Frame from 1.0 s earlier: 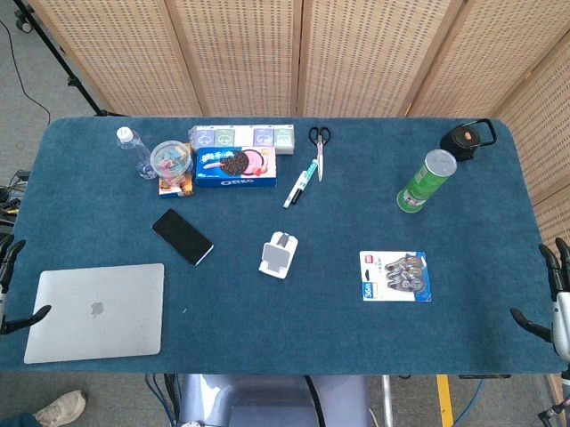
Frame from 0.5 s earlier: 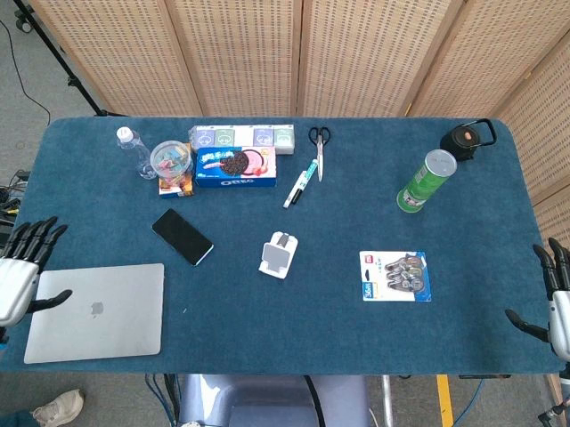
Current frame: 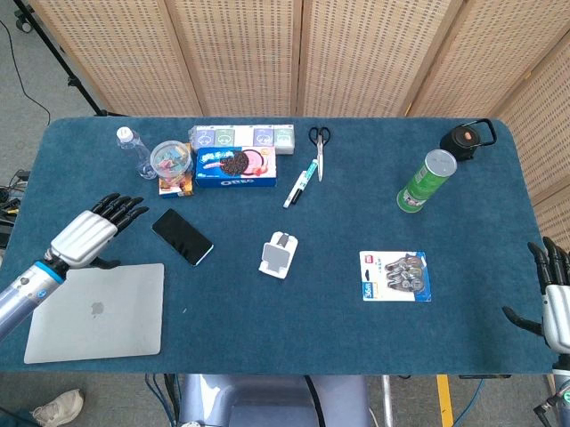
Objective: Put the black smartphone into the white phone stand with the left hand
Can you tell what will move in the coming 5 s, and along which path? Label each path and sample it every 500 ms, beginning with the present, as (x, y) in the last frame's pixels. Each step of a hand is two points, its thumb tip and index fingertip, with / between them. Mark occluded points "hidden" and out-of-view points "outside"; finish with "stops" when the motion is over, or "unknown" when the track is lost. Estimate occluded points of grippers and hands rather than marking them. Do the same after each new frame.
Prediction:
black smartphone: (183, 237) (183, 237) (183, 237) (183, 237) (182, 237) (178, 240) (177, 227) (188, 206) (234, 223) (261, 236) (273, 236)
left robot hand: (119, 263)/(148, 208) (154, 251)/(185, 206) (168, 256)/(202, 217) (173, 259)/(206, 226) (173, 260)/(204, 232) (171, 261)/(199, 234) (169, 249)/(199, 221) (181, 213)/(191, 194) (217, 241)/(239, 225) (242, 245)/(268, 237) (254, 243)/(280, 237)

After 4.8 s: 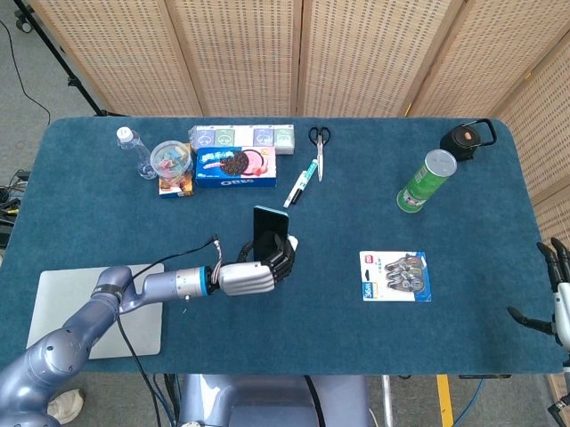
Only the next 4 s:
black smartphone: (270, 234) (277, 238) (282, 242) (280, 244) stops
left robot hand: (251, 242)/(277, 236) (258, 244)/(284, 239) (262, 246)/(290, 242) (261, 247)/(288, 244) (260, 248)/(292, 243) (260, 248)/(293, 242) (251, 242)/(277, 241) (189, 248)/(195, 230) (110, 278)/(95, 214)

